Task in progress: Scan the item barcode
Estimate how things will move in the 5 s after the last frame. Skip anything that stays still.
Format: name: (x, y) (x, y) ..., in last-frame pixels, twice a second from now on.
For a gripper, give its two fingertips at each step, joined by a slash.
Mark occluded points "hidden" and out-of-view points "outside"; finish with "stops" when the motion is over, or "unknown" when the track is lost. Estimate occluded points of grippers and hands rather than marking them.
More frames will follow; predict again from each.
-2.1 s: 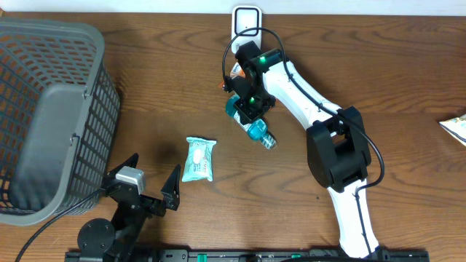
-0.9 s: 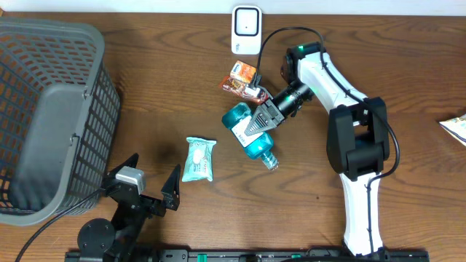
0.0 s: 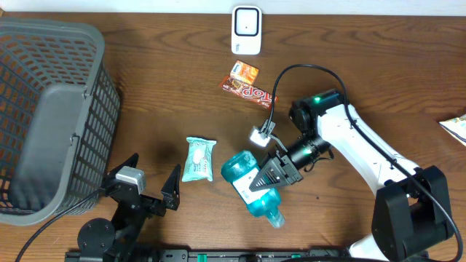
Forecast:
teal mouthwash bottle: (252, 187) (257, 135) (260, 95) hidden hidden hidden (326, 39) hidden hidden hidden (449, 121)
robot's right gripper: (251, 187)/(250, 185) (252, 127)/(254, 124) (260, 93)/(263, 89) (258, 59)/(261, 55) (252, 23)/(253, 19) (242, 23)/(244, 19) (302, 33)/(304, 29) (409, 65)/(415, 64) (442, 107)/(455, 108) (413, 76)/(451, 87) (269, 72)/(298, 70)

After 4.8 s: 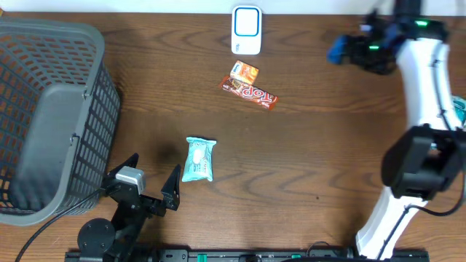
red candy bar: (248, 92) (248, 92) (247, 92) (263, 124) (256, 103) (269, 124) (268, 124) (267, 123) (253, 123) (245, 153) (245, 153)
robot's right gripper: (325, 56)/(355, 63) (249, 83)/(281, 89) (260, 98)/(266, 102) (273, 138)/(274, 139) (261, 120)/(261, 120) (273, 131)/(301, 135) (251, 113)/(280, 108) (257, 123)/(272, 113) (269, 122)/(269, 122) (233, 142)/(233, 141) (230, 158)/(242, 145)

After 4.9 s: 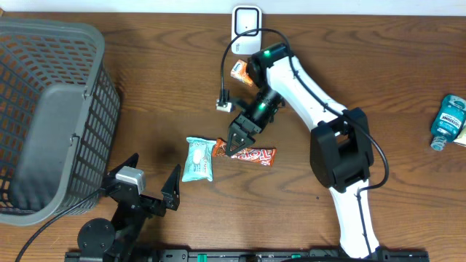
red candy bar: (245, 153) (245, 153) (245, 153) (247, 158) (252, 161) (246, 163) (244, 161) (241, 158) (237, 157) (236, 157) (251, 151)
robot's right gripper: (228, 154)/(238, 143) (225, 153)/(246, 120) (232, 155)/(244, 137) (235, 153)/(235, 153) (239, 146)/(239, 146) (228, 163)/(245, 143) (228, 176)/(241, 152) (236, 169)/(236, 169) (220, 145)/(220, 145) (224, 151)/(224, 151) (242, 137)/(242, 137)

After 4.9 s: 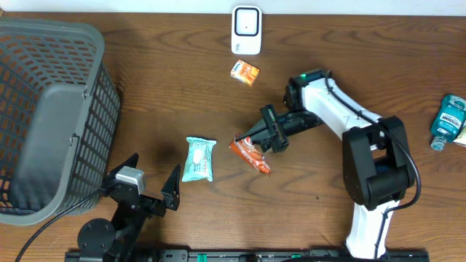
red candy bar: (250, 154) (254, 138) (258, 122) (256, 123) (252, 122) (249, 122) hidden hidden (244, 148) (233, 156) (236, 155)
robot's right gripper: (237, 142)/(237, 142) (260, 121)/(260, 121) (247, 108)/(263, 113) (238, 130)/(259, 107) (249, 125)/(269, 99) (251, 131)/(267, 108) (257, 125)/(264, 116) (262, 119)/(262, 119) (241, 154)/(241, 154) (226, 158)/(226, 158) (230, 153)/(230, 153)

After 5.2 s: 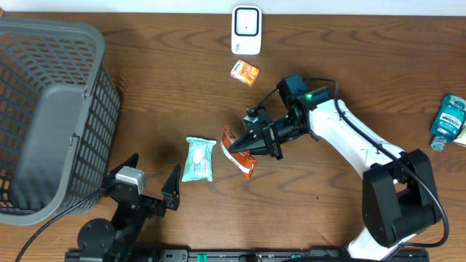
red candy bar: (237, 153) (242, 137) (241, 81) (231, 17) hidden hidden (423, 88) stops
robot's right gripper: (231, 151)/(231, 151) (239, 140)/(239, 140) (237, 95)/(237, 95) (236, 24)/(236, 24) (237, 12)/(237, 12) (290, 30)/(290, 30) (417, 81)/(417, 81) (386, 69)/(421, 79) (252, 56)/(277, 67) (249, 62)/(266, 74) (249, 74)/(249, 74)

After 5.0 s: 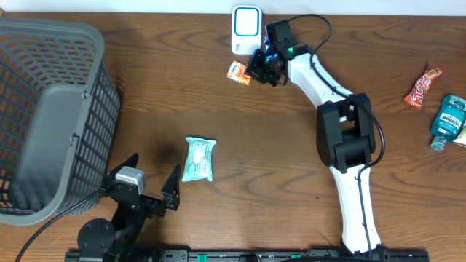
small orange packet: (240, 74) (257, 118) (259, 148) (267, 178) (265, 195) (245, 143) (241, 78) (251, 29) (251, 15) (262, 14) (362, 72)
robot's right gripper: (249, 74)/(249, 74) (268, 121)/(268, 121) (267, 148)/(267, 148) (278, 186)/(278, 186) (276, 194)/(276, 194) (262, 166)/(262, 166) (249, 70)/(249, 70) (266, 18)/(266, 18) (258, 7)/(258, 7) (259, 18)/(259, 18) (387, 64)/(387, 64)

